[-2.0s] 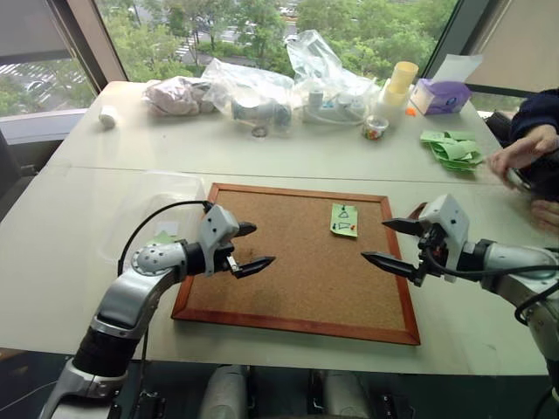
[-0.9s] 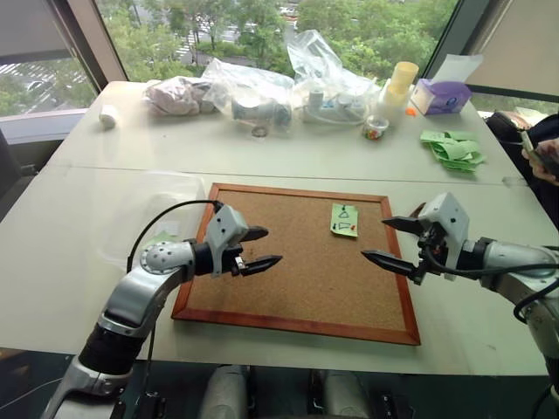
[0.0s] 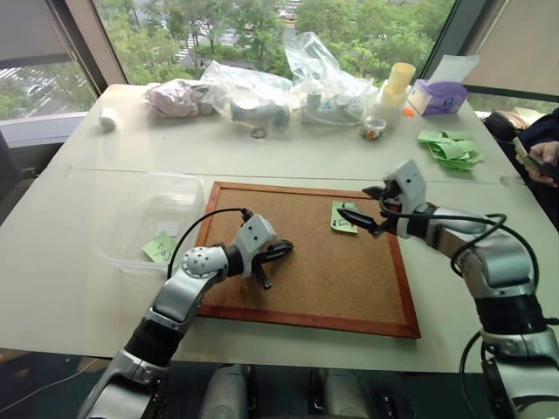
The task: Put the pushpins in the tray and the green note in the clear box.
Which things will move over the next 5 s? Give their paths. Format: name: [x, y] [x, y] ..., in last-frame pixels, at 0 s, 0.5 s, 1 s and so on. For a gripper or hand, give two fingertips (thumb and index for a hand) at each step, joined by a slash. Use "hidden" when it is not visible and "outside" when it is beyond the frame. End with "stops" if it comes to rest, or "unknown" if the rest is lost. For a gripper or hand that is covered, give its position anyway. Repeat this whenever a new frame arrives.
dark pushpin: [343, 205] [343, 205] [372, 207] [401, 210] [425, 213] stops
right gripper: [336, 209]/[362, 189] [328, 210]/[352, 196] [362, 211]/[379, 200] [396, 212]/[405, 205] [422, 214]/[425, 211] [416, 218]/[432, 212] [389, 210]/[418, 202] [341, 222]/[352, 215] [335, 223]/[347, 217] [340, 226]/[350, 220] [345, 224]/[348, 221]

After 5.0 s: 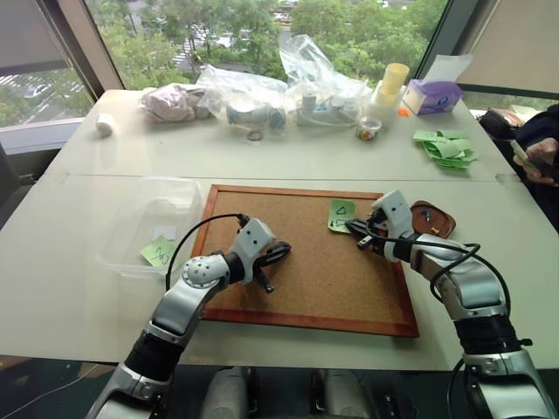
green note with drawn shapes: [341, 215] [346, 215] [343, 215] [342, 214] [341, 214] [341, 214] [341, 214] [343, 210] [347, 200] [341, 209] [338, 212]
orange-red pushpin: [349, 223] hidden [448, 232] hidden hidden hidden [429, 224] [429, 224] hidden hidden hidden
yellow pushpin: [434, 230] [440, 233] [438, 231] [419, 201] [395, 163] [398, 159] [401, 155] [401, 153] [397, 151] [410, 153] [410, 153]
left gripper: [292, 247]/[289, 244] [295, 250]/[293, 246] [293, 249]/[291, 245] [293, 248]/[290, 245] [292, 248]/[289, 245] [292, 248]/[289, 245] [292, 248]/[289, 245] [290, 248]/[288, 245] [286, 247]/[284, 245] [287, 192]/[276, 184] [341, 210]/[320, 202]
right gripper: [345, 224]/[348, 221] [408, 188]/[411, 185] [445, 232]/[448, 220] [429, 226]/[444, 218] [410, 219]/[438, 215] [375, 220]/[394, 217] [341, 221]/[349, 218] [328, 219]/[332, 216] [331, 213]/[334, 210] [324, 223]/[326, 221] [320, 227]/[322, 224]
hand on the left: [523, 153]/[521, 162] [533, 155]/[528, 166] [530, 155]/[527, 165] [528, 151]/[521, 162] [526, 147]/[515, 159] [524, 149]/[517, 161] [521, 152]/[519, 164] [518, 154]/[520, 165] [514, 151]/[516, 164] [530, 155]/[530, 168] [530, 156]/[531, 170]

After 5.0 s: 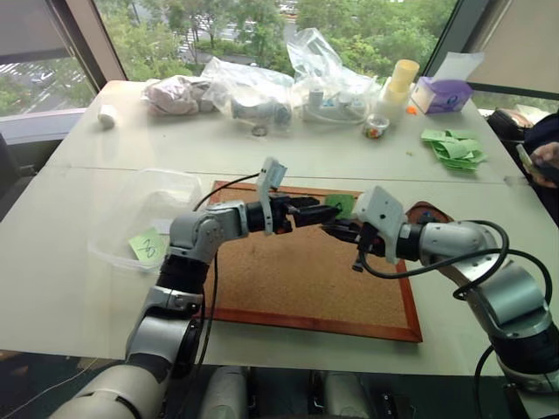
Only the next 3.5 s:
green note with drawn shapes: [338, 212] [340, 213] [322, 207] [313, 202] [311, 204] [303, 197] [212, 125] [142, 203]
dark red pushpin: [323, 227] [324, 226] [362, 199] [431, 224] hidden hidden hidden hidden
left gripper: [341, 210]/[320, 202] [337, 211]/[335, 209] [320, 203]/[318, 200] [311, 198]/[310, 196] [309, 200]/[307, 198] [300, 193]/[299, 190] [208, 122]/[204, 118] [144, 207]/[141, 203]
right gripper: [320, 227]/[322, 224] [321, 227]/[322, 224] [360, 200]/[361, 194] [431, 225]/[431, 210] [417, 213]/[436, 204] [397, 203]/[429, 195] [328, 238]/[341, 202] [321, 235]/[334, 199]

